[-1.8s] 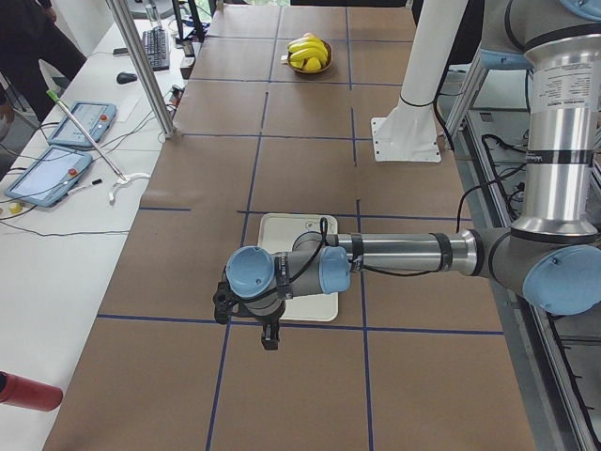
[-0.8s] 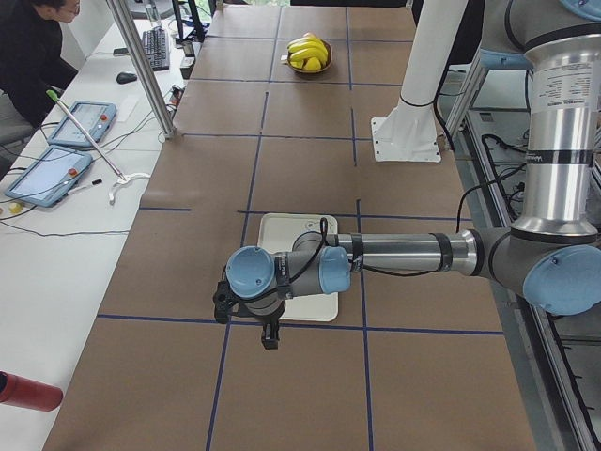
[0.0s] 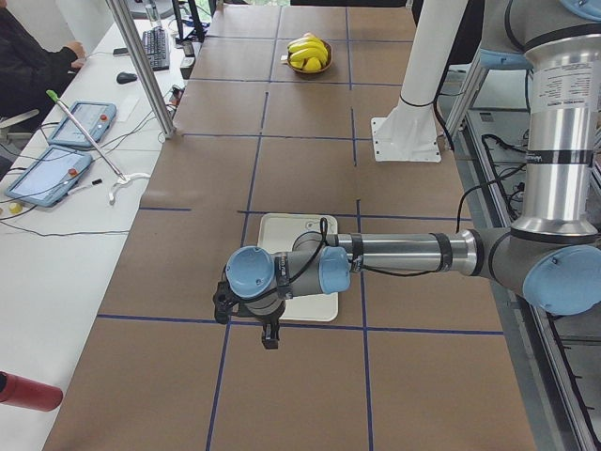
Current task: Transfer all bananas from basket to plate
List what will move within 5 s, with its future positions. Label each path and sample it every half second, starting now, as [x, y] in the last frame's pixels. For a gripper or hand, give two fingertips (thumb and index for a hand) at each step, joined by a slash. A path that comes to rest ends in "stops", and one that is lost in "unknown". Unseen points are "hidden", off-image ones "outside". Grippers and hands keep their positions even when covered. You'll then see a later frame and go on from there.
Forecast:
human hand on the right: [80, 56]/[85, 61] [106, 54]/[111, 58] [117, 52]/[123, 56] [118, 51]/[124, 55] [120, 51]/[126, 54] stops
human hand on the left: outside outside outside [68, 30]/[69, 37] [72, 21]/[73, 25] [80, 6]/[78, 6] [83, 1]/[80, 0] stops
robot's right gripper: outside [289, 1]/outside [290, 12]/[287, 7] [292, 31]/[292, 26] [298, 41]/[297, 36] [303, 50]/[301, 45] [307, 50]/[304, 45] [309, 50]/[306, 45] [311, 53]/[308, 48] stops

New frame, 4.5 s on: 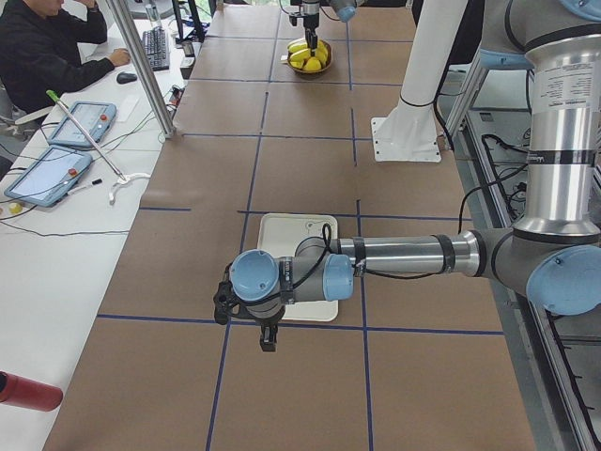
yellow banana: [309, 55] [308, 53] [307, 51] [306, 51] [303, 65] [300, 78] [301, 79] [305, 80] [310, 83] [315, 86] [315, 87]
robot's left gripper: [273, 340]/[276, 304] [273, 340]/[275, 304] [272, 338]/[275, 302] [261, 318]/[265, 283] [252, 271]/[255, 239] [253, 205]/[252, 176] [269, 140]/[263, 115] [295, 106]/[288, 83] [305, 95]/[299, 72] stops
robot's right gripper: [312, 54]/[308, 50] [310, 53]/[308, 50] [307, 42]/[305, 40] [303, 48]/[302, 47] [301, 71]/[300, 70] [300, 74]/[301, 74] [301, 76]/[302, 75] [306, 78]/[306, 78] [309, 80]/[308, 80] [314, 82]/[313, 83] [316, 83]/[315, 83]

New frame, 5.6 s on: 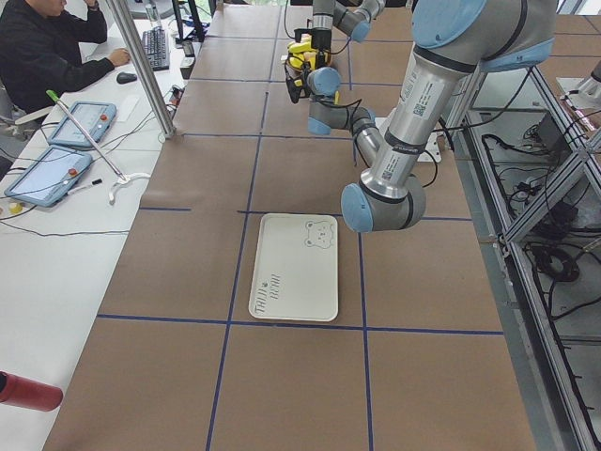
yellow banana: [318, 87] [315, 91] [313, 95] [306, 136] [298, 189] [292, 240] [288, 272] [287, 283] [287, 289] stops
robot's left gripper: [309, 93]/[303, 73] [307, 88]/[305, 79] [303, 92]/[301, 83] [289, 130]/[288, 121] [287, 190]/[286, 182] [280, 245]/[279, 237] [276, 276]/[276, 267] [277, 287]/[276, 278] [279, 288]/[278, 270] [279, 257]/[278, 234] [280, 206]/[276, 184]
robot's right gripper: [318, 84]/[317, 84] [319, 83]/[318, 84] [320, 79]/[318, 80] [314, 75]/[313, 76] [305, 70]/[304, 71] [294, 62]/[295, 61] [292, 60]/[293, 59] [292, 60]/[293, 58] [292, 59]/[293, 58] [291, 56]/[292, 54] [296, 46]/[295, 40]

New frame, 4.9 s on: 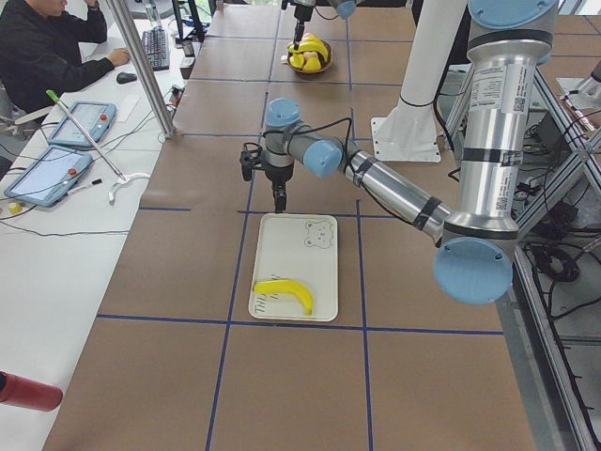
human hand on the left: [84, 1]/[81, 0] [84, 1]/[81, 0] [84, 1]/[81, 0] [84, 1]/[81, 0] [84, 1]/[81, 0] [84, 1]/[81, 0] [84, 1]/[81, 0] [84, 1]/[81, 0] [82, 1]/[79, 0] [76, 2]/[73, 0] [69, 4]/[64, 1]
robot's left gripper: [279, 214]/[276, 191] [295, 175]/[289, 155] [303, 167]/[297, 147] [306, 162]/[299, 143] [306, 158]/[299, 139] [305, 156]/[299, 137] [310, 153]/[303, 135] [311, 153]/[304, 134] [311, 151]/[304, 132] [310, 141]/[304, 121] [302, 121]/[297, 97]
robot's right gripper: [294, 48]/[294, 43] [305, 39]/[305, 32] [308, 42]/[309, 34] [312, 46]/[312, 38] [313, 47]/[314, 39] [314, 47]/[314, 41] [314, 47]/[315, 42] [315, 45]/[316, 42] [313, 30]/[313, 29] [303, 37]/[302, 37] [300, 49]/[299, 49]

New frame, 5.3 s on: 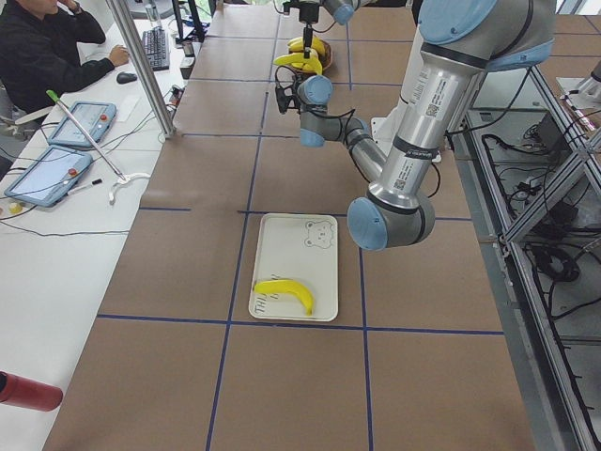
yellow banana: [300, 62] [309, 72] [317, 83] [321, 89] [322, 89] [323, 90] [322, 92] [319, 98] [301, 134] [303, 175] [308, 217]
robot's left gripper: [299, 111]/[294, 87] [298, 99]/[293, 75] [300, 97]/[295, 73] [310, 95]/[305, 72] [313, 93]/[308, 73] [311, 91]/[309, 82] [310, 91]/[309, 83] [305, 105]/[303, 97] [292, 141]/[291, 133] [295, 195]/[293, 187] [299, 239]/[297, 231]
robot's right gripper: [305, 57]/[305, 57] [317, 73]/[316, 74] [324, 81]/[322, 81] [325, 81]/[323, 82] [325, 81]/[323, 82] [325, 80]/[323, 81] [327, 75]/[323, 77] [328, 70]/[323, 73] [320, 65]/[317, 67] [315, 61]/[314, 62] [315, 62]/[314, 61]

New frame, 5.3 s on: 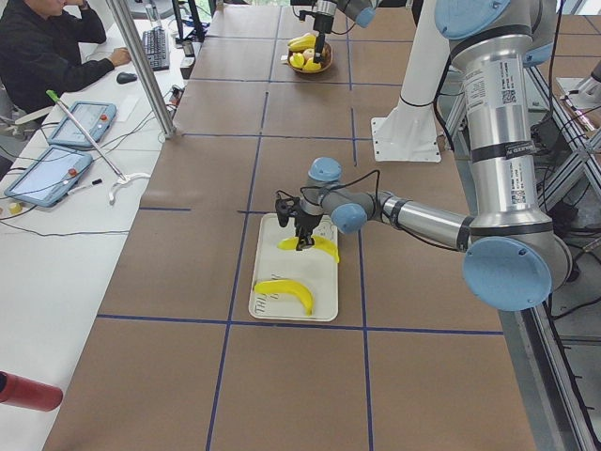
yellow banana: [311, 246] [297, 255] [295, 260] [295, 264] stops
robot's left gripper: [297, 252]/[295, 244] [286, 259]/[285, 250] [283, 266]/[283, 249] [280, 246]/[281, 224] [282, 194]/[279, 170] [294, 161]/[288, 138] [296, 156]/[291, 134] stops
robot's right gripper: [315, 61]/[314, 61] [316, 60]/[315, 59] [316, 59]/[315, 59] [313, 57]/[313, 56] [311, 46]/[309, 41] [314, 42]/[313, 33] [313, 42]/[313, 33] [314, 44]/[314, 34] [315, 45]/[315, 37] stops

